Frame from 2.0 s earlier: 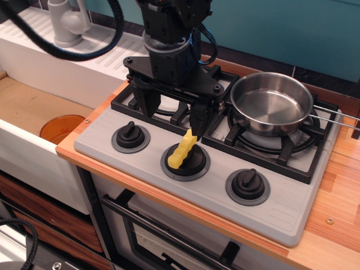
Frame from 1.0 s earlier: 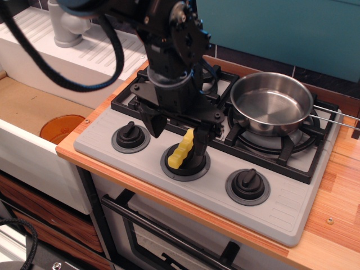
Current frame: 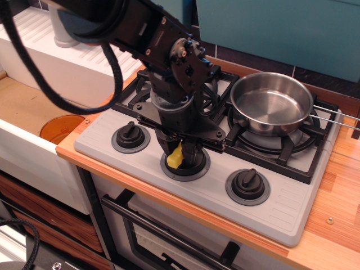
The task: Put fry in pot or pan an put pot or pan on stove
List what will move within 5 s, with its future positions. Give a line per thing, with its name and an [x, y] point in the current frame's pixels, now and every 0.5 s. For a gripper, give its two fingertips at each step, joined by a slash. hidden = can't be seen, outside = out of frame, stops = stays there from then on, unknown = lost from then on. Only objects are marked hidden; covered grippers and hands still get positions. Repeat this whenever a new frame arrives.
yellow crinkle fry: [182, 148] [185, 143] [202, 120] [234, 106] [265, 92] [273, 99] [280, 106] [286, 111] stops
black robot gripper: [170, 156]/[190, 165] [174, 152]/[193, 160] [190, 129]/[212, 137] [221, 116]/[244, 122] [252, 102]/[275, 107] [250, 102]/[283, 108] [248, 101]/[291, 110] [243, 97]/[294, 107] [224, 78]/[274, 88] [233, 80]/[282, 90] [217, 66]/[263, 76]

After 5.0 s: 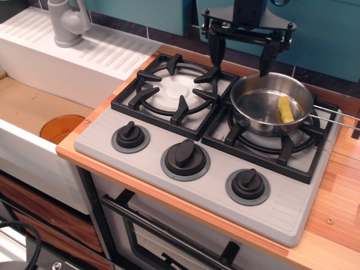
yellow crinkle fry: [286, 111] [286, 111] [286, 111] [286, 111] [286, 112] [262, 92] [231, 52] [200, 59] [184, 73] [186, 75] [187, 75]
steel pot with wire handle: [272, 105] [272, 105] [272, 105] [272, 105] [273, 106] [247, 85] [210, 44] [179, 54] [163, 70] [167, 71] [168, 71]
black robot gripper: [217, 66]/[263, 76] [214, 82]/[258, 92] [206, 105]/[249, 114] [222, 107]/[243, 112] [226, 105]/[239, 108] [203, 81]/[215, 82] [170, 40]/[183, 40] [142, 54]/[155, 56] [125, 75]/[140, 79] [128, 64]/[163, 70] [123, 40]/[160, 46]

